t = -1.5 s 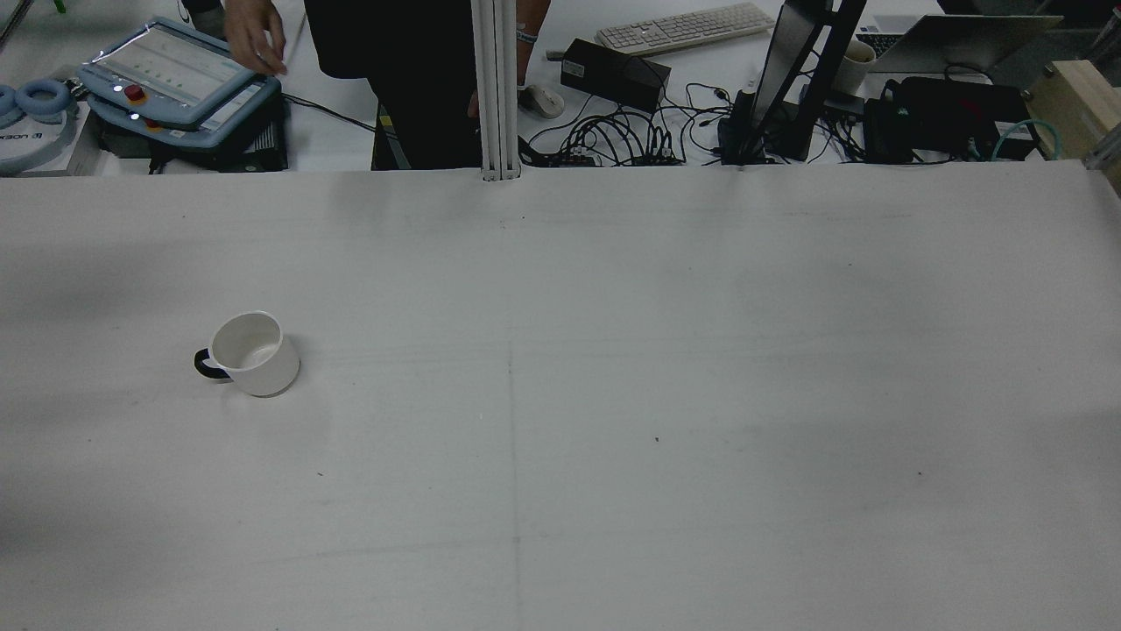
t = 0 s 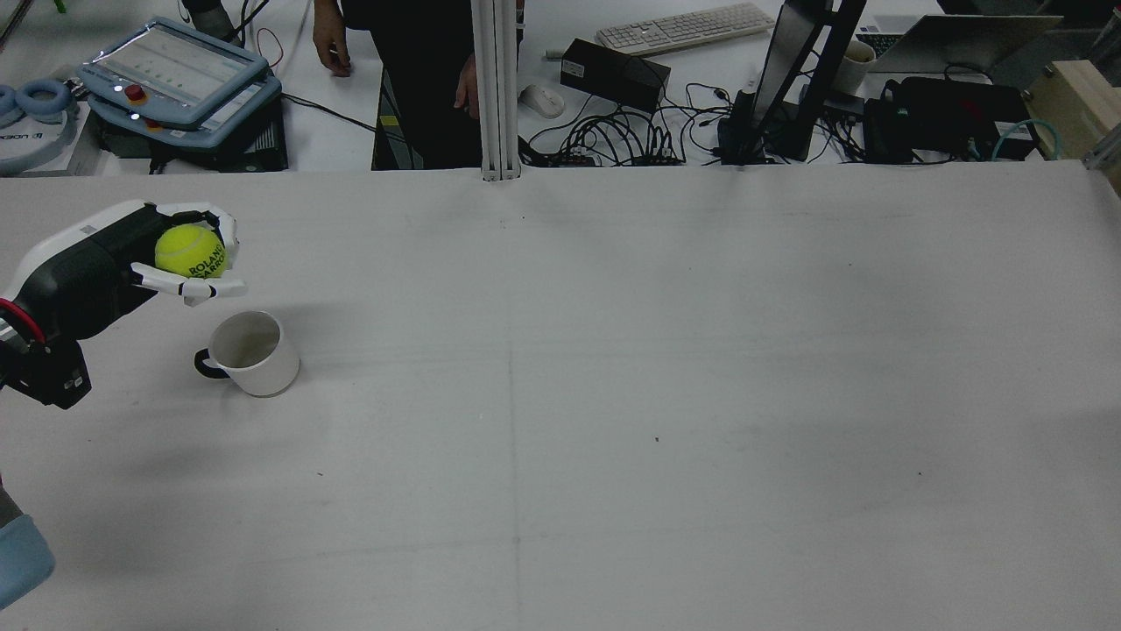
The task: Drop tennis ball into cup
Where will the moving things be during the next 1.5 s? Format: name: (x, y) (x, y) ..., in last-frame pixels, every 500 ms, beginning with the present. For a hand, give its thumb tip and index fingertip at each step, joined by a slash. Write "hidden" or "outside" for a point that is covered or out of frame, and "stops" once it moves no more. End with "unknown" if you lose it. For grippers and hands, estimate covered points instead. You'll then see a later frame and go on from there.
yellow tennis ball: (189, 254) (194, 251) (202, 257) (231, 305)
black and white robot hand: (242, 287)/(226, 266) (247, 284)/(242, 245) (245, 272)/(253, 184) (245, 266)/(245, 168)

